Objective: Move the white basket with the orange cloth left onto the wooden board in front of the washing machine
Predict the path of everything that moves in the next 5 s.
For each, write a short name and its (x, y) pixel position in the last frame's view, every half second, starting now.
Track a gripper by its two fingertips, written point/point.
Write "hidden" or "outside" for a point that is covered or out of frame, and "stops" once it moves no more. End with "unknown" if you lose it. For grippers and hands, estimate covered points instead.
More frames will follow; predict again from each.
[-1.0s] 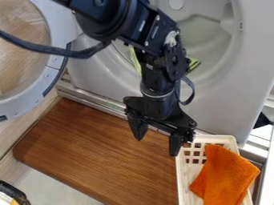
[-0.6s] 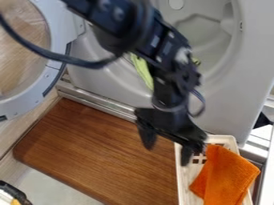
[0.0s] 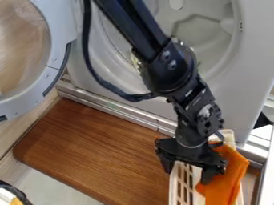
white plastic basket: (205, 175) (204, 174) (224, 178) (224, 178) (226, 179) (228, 182) (206, 169) (148, 143) (107, 128) (92, 126) (89, 128)
orange cloth: (222, 177) (220, 176) (234, 182) (234, 182) (237, 183) (243, 188) (220, 179) (162, 153) (120, 138) (104, 136) (100, 138)
black robot gripper: (168, 173)/(204, 184) (169, 173)/(205, 185) (187, 156)/(226, 169) (174, 179)/(209, 193) (177, 185)/(205, 197) (190, 187)/(203, 193) (171, 164)/(180, 170) (117, 135)/(125, 141) (82, 123)/(87, 127) (70, 121)/(76, 125) (64, 119)/(79, 128)

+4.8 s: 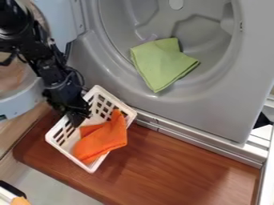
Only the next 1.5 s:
white plastic basket: (91, 129) (91, 130) (116, 142) (122, 148)
orange cloth: (102, 138) (101, 139) (123, 149) (131, 154)
round washing machine door: (27, 53) (26, 56) (25, 69) (25, 69)
black robot gripper: (70, 122)/(76, 127) (60, 112)/(84, 126) (74, 95)/(98, 107) (64, 105)/(89, 117)

